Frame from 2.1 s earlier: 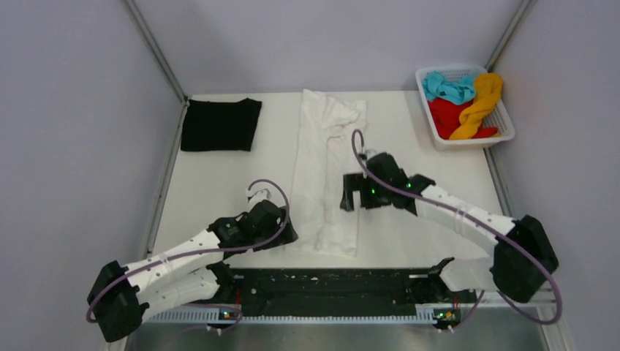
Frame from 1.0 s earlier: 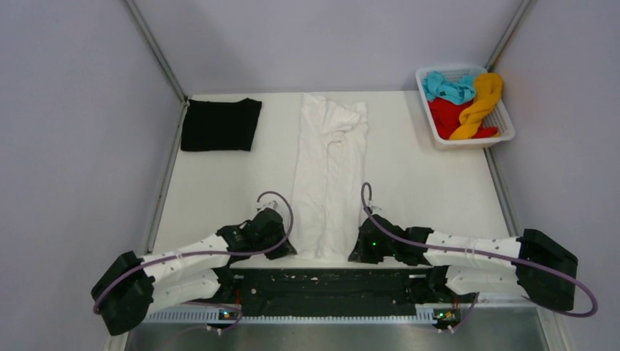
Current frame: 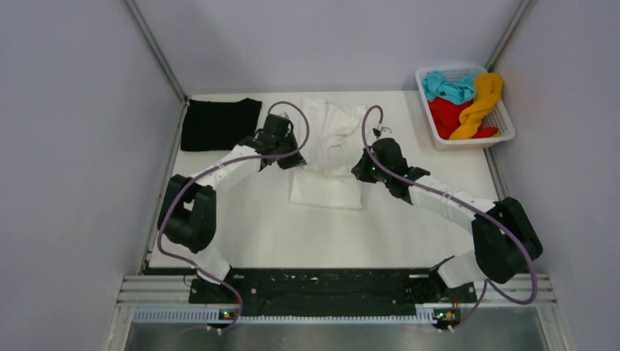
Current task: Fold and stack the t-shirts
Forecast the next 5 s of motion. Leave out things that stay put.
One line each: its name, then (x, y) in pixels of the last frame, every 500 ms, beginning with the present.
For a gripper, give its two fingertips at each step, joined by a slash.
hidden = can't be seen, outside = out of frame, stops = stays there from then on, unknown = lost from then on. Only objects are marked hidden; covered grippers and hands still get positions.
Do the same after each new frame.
white t-shirt: (329, 154) (329, 152) (329, 150) (330, 150) (330, 151) (332, 153) (333, 172) (334, 191) (335, 187) stops
robot's left gripper: (304, 162)/(304, 162) (305, 156)/(306, 156) (293, 154)/(315, 146) (282, 184)/(304, 174) (293, 190)/(302, 185) (291, 196)/(300, 191) (301, 201)/(301, 201) (295, 226)/(295, 226) (293, 209)/(293, 209) (298, 158)/(298, 158) (304, 151)/(307, 150)
robot's right gripper: (354, 170)/(354, 170) (354, 162)/(354, 162) (345, 151)/(361, 155) (353, 181)/(371, 186) (355, 194)/(362, 197) (360, 200)/(360, 201) (360, 204)/(360, 205) (367, 232)/(367, 232) (371, 219)/(372, 219) (376, 172)/(376, 172) (372, 164)/(374, 164)

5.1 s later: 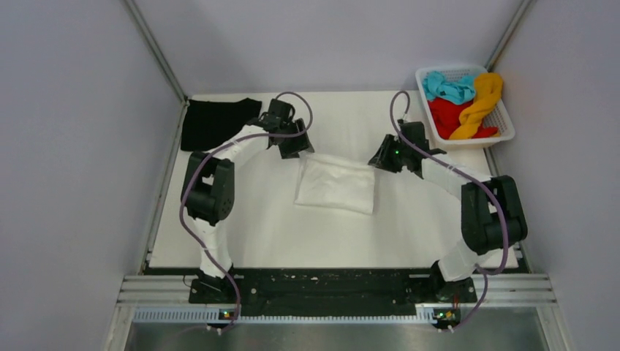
white t-shirt: (335, 183) (336, 179) (335, 179) (336, 177) (336, 177) (339, 178) (317, 167) (255, 128) (231, 106) (227, 107) (220, 120)
robot's left gripper: (299, 155)/(312, 150) (297, 154)/(319, 144) (315, 157)/(334, 146) (302, 155)/(323, 146) (291, 172)/(313, 166) (313, 171)/(321, 170) (296, 155)/(297, 155) (238, 112)/(238, 112) (224, 85)/(224, 86) (215, 83)/(215, 84) (184, 106)/(207, 110)
robot's right gripper: (370, 162)/(376, 165) (363, 152)/(381, 159) (348, 155)/(364, 164) (356, 146)/(375, 155) (390, 167)/(414, 175) (400, 181)/(426, 189) (402, 180)/(429, 187) (403, 181)/(430, 188) (403, 181)/(431, 188) (404, 182)/(432, 189) (408, 190)/(437, 198)

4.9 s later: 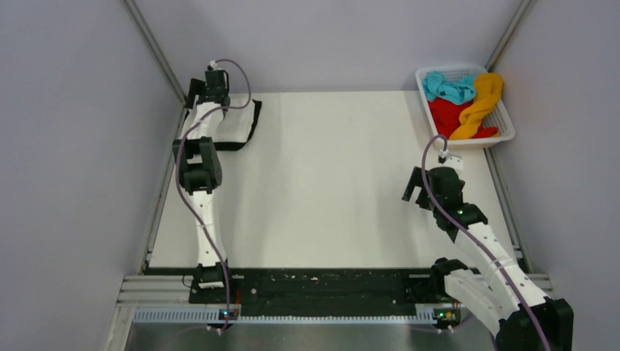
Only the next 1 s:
robot's left gripper: (187, 105)/(208, 110) (195, 102)/(222, 93) (233, 197)/(254, 187)

